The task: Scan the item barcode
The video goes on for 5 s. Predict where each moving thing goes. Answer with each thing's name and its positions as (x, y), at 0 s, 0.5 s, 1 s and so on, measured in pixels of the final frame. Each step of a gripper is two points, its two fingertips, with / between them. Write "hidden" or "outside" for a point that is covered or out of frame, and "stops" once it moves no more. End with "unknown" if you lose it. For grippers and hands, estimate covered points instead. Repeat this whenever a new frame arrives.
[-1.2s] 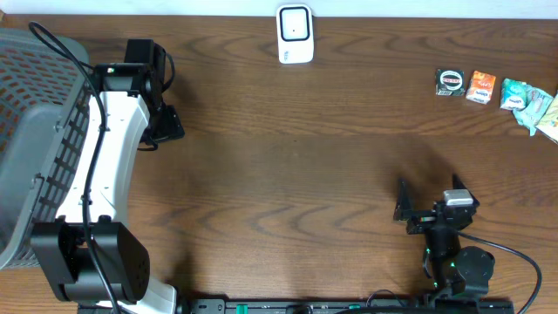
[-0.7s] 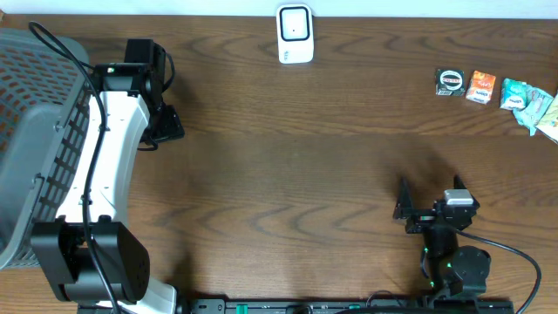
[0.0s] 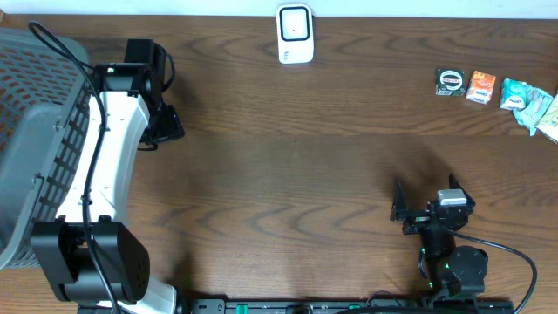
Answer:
robot's left gripper: (118, 143)/(164, 135) (118, 143)/(164, 135) (118, 144)/(164, 136) (147, 119)/(192, 114) (142, 176)/(189, 173) (143, 176)/(190, 174) (141, 170)/(188, 169) (152, 175)/(198, 179) stops

